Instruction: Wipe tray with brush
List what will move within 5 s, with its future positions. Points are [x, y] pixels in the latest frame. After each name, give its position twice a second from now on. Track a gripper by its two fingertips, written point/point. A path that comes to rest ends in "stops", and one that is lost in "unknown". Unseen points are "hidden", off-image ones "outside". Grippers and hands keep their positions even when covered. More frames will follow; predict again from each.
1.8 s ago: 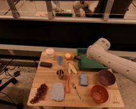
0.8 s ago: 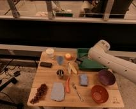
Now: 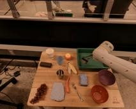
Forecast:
black-handled brush: [88, 59] [88, 59] [87, 59] [88, 60] [90, 61] [94, 60] [98, 60] [101, 60] [100, 58] [100, 55] [96, 53]
robot's right gripper: [95, 57]/[96, 53] [95, 57]/[96, 54] [94, 58]/[96, 54] [94, 59]/[96, 55] [97, 59]/[98, 56] [101, 59]/[103, 55] [106, 58]/[108, 55] [109, 59]/[111, 56] [108, 56]/[110, 53] [108, 54]/[110, 51] [104, 52]/[106, 49]

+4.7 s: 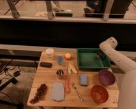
black-handled brush: [101, 54] [93, 53] [88, 53] [88, 56] [87, 58] [92, 59] [98, 60] [101, 59] [102, 58] [102, 54] [98, 53]
robot's right gripper: [108, 53]/[110, 50] [100, 51]/[102, 48] [95, 51]/[96, 48] [96, 54]/[98, 51] [93, 57]/[95, 54] [98, 58]/[100, 55] [106, 60]/[108, 57] [110, 60]/[113, 58] [109, 57]/[111, 55] [110, 53]/[112, 51] [105, 52]/[107, 49]

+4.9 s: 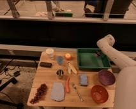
black-handled brush: [100, 53] [92, 52] [89, 53] [87, 55] [87, 57] [89, 58] [94, 59] [100, 59] [105, 60] [106, 60] [105, 59]
robot's right gripper: [106, 52]/[108, 50] [98, 50]/[100, 48] [94, 51]/[96, 48] [92, 53]/[94, 50] [94, 56]/[95, 53] [95, 58]/[97, 55] [101, 59]/[103, 56] [108, 59]/[110, 56] [113, 60]/[116, 58] [114, 61]/[117, 58] [113, 59]/[115, 57]

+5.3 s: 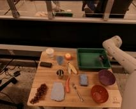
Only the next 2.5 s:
black-handled brush: [104, 57] [100, 55] [96, 53] [92, 52] [88, 52] [87, 53]
robot's right gripper: [111, 57]/[113, 54] [109, 53]/[111, 51] [104, 52]/[106, 49] [97, 51]/[99, 48] [94, 51]/[96, 48] [93, 53]/[95, 50]

